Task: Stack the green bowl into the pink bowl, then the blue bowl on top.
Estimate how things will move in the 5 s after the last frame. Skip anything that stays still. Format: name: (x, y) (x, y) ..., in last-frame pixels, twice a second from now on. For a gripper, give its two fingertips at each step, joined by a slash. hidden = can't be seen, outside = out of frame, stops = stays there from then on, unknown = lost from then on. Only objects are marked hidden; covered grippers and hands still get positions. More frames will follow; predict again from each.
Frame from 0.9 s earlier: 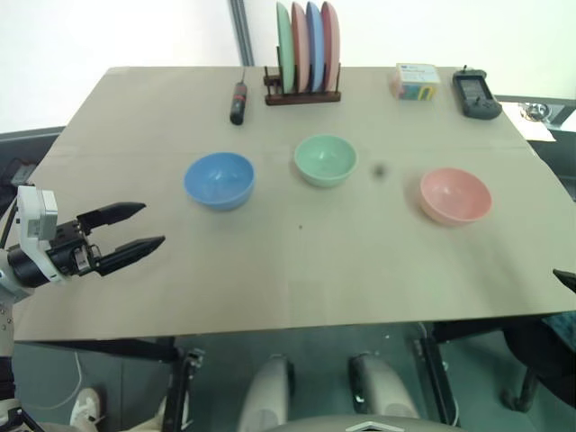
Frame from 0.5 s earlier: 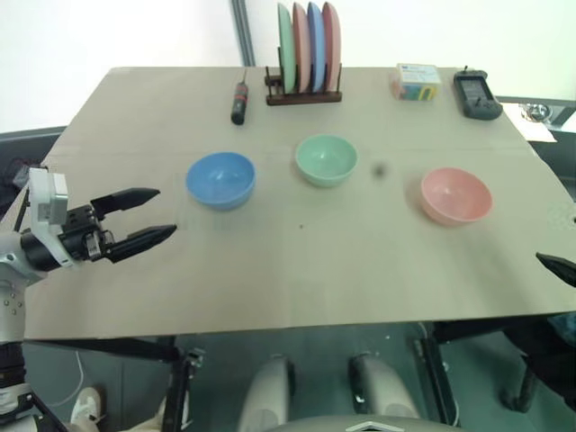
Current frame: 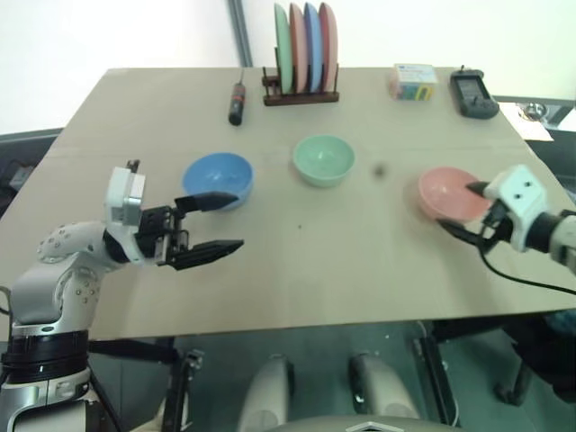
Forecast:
pink bowl: (455, 195) (452, 186) (362, 208) (342, 210) (350, 209) stops
green bowl: (326, 160) (326, 160) (326, 160) (326, 160) (326, 160) (327, 160) (331, 159) (330, 148) (350, 159) (356, 192) (353, 201)
left gripper: (239, 198)/(244, 242) (237, 203)/(245, 250) (221, 200)/(239, 239) (212, 188)/(236, 222) (230, 153)/(256, 191) (294, 148)/(298, 185) (315, 154)/(308, 181) (319, 159)/(313, 173) (326, 184)/(326, 193) (303, 191)/(301, 208) (246, 171)/(251, 198)
right gripper: (436, 220)/(465, 185) (421, 207)/(441, 192) (340, 237)/(355, 226) (328, 245)/(346, 212) (355, 195)/(378, 158) (394, 197)/(428, 159) (430, 195)/(473, 155) (432, 199)/(476, 160) (449, 226)/(492, 186) (435, 234)/(472, 192) (402, 239)/(427, 192)

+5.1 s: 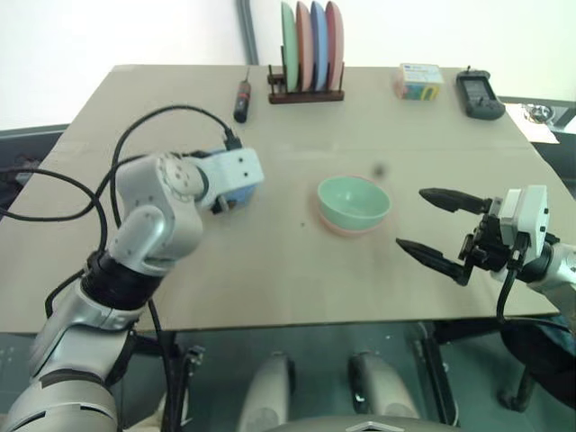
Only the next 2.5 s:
blue bowl: (220, 180) (221, 174) (263, 154) (334, 148) (349, 179) (356, 192)
left gripper: (235, 167)/(241, 196) (226, 183)/(226, 203) (263, 175)/(263, 187) (313, 169)/(315, 188) (298, 183)/(309, 218) (276, 207)/(291, 247)
right gripper: (395, 239)/(419, 192) (394, 243)/(415, 195) (407, 254)/(431, 206) (428, 262)/(457, 217) (431, 255)/(460, 216) (442, 257)/(468, 221)

